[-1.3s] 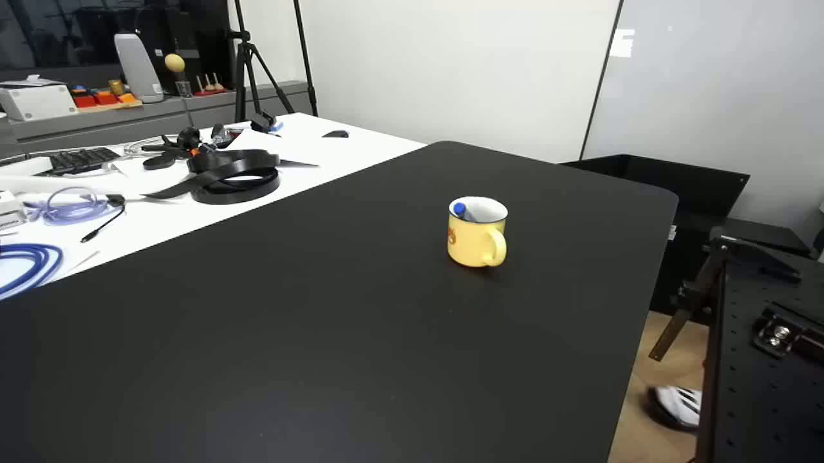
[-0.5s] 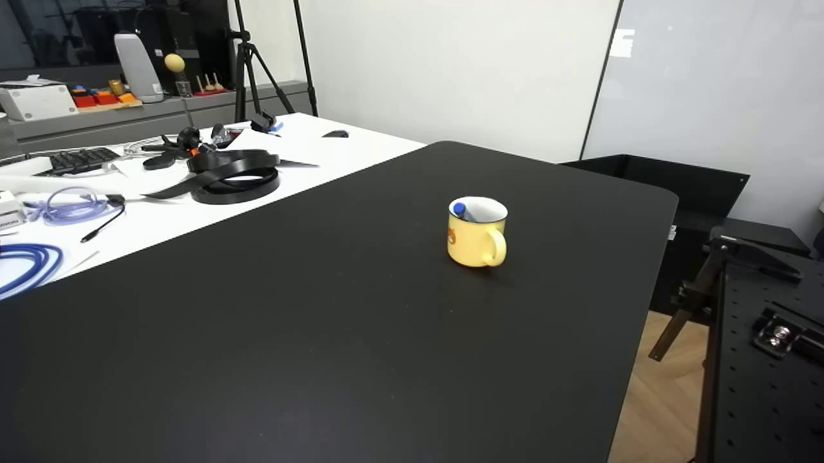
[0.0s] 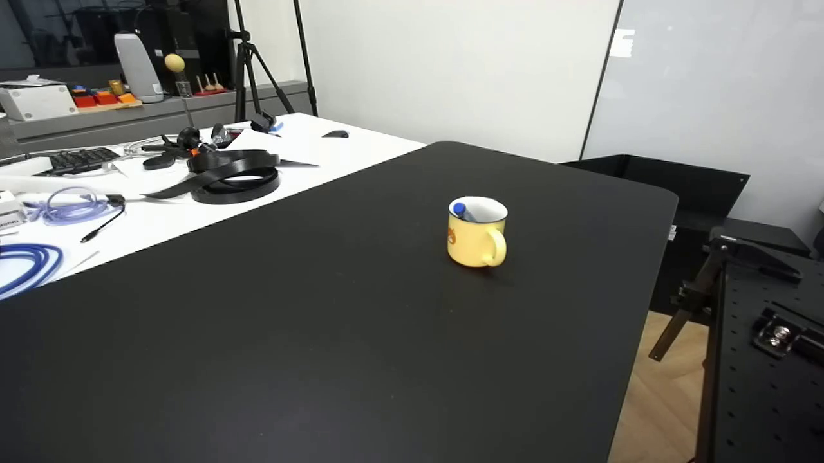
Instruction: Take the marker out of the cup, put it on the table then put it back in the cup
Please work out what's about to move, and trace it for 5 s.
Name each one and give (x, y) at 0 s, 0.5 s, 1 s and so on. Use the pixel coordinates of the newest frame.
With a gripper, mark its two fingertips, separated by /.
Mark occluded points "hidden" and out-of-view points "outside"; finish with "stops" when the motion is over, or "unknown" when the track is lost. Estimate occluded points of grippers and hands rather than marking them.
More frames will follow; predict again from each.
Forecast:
gripper: outside outside (545, 15)/(501, 1) (538, 34)/(498, 24) (492, 56)/(453, 57) (496, 53)/(455, 57) (492, 22)/(445, 35) (475, 27)/(428, 39) (475, 26)/(428, 39) (459, 65)/(416, 79) (459, 139)/(426, 161)

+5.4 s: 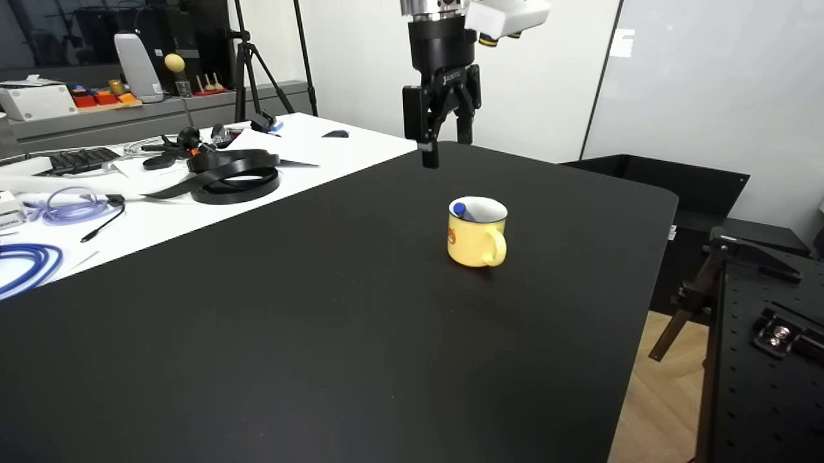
gripper: (463, 144)/(432, 166) (469, 173)/(445, 201) (481, 184)/(462, 214) (485, 192)/(474, 213) (479, 204)/(475, 215) (477, 190)/(470, 220) (478, 201)/(474, 221) (473, 210)/(473, 212) (466, 197)/(464, 211) (448, 178)/(444, 210) (451, 177)/(447, 214)

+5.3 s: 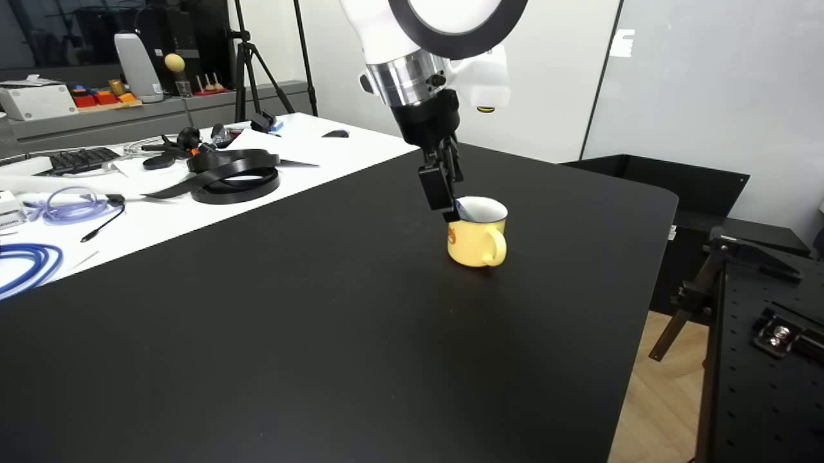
blue-capped marker: (472, 228) (473, 229) (474, 213) (474, 190) (474, 166) (466, 195) (440, 236) (414, 257) (405, 272) (398, 284) (400, 282)
gripper: (456, 182)/(452, 218) (460, 202)/(459, 221) (460, 200)/(460, 209) (451, 160)/(450, 169) (456, 134)/(455, 142) (446, 159)/(444, 166) (423, 204)/(416, 212) (402, 225)/(393, 232) (403, 224)/(377, 238) (375, 203)/(330, 224) (379, 227)/(334, 251)

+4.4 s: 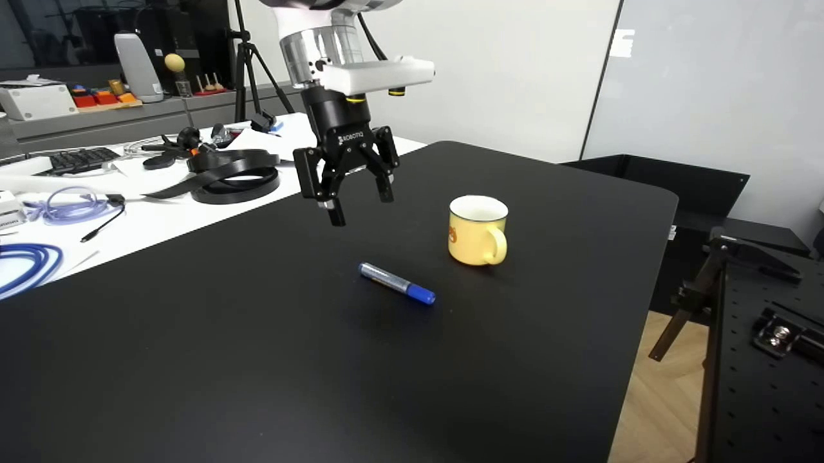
blue-capped marker: (398, 284) (400, 282) (402, 281) (404, 279) (404, 279) (404, 279) (404, 278) (404, 274) (411, 257) (428, 221) (445, 185)
gripper: (386, 203)/(343, 225) (370, 222)/(322, 245) (429, 235)/(394, 267) (444, 236)/(416, 272) (445, 253)/(417, 290) (440, 255)/(411, 293) (415, 264)/(388, 296) (413, 271)/(401, 283) (407, 259)/(400, 266) (424, 208)/(416, 214) (459, 174)/(451, 179)

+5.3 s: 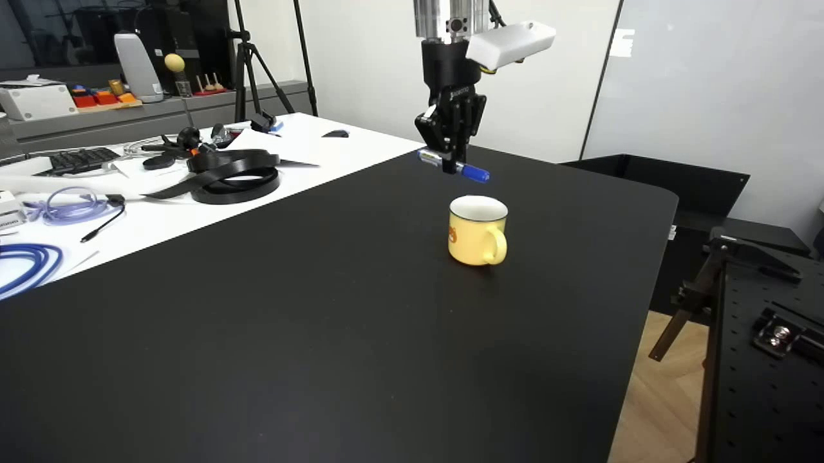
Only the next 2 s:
blue-capped marker: (455, 166) (448, 163) (449, 172) (459, 197) (469, 213)
gripper: (458, 166)/(450, 171) (449, 160)/(441, 165) (449, 173)/(441, 178) (463, 194)/(455, 200) (489, 201)/(468, 220)

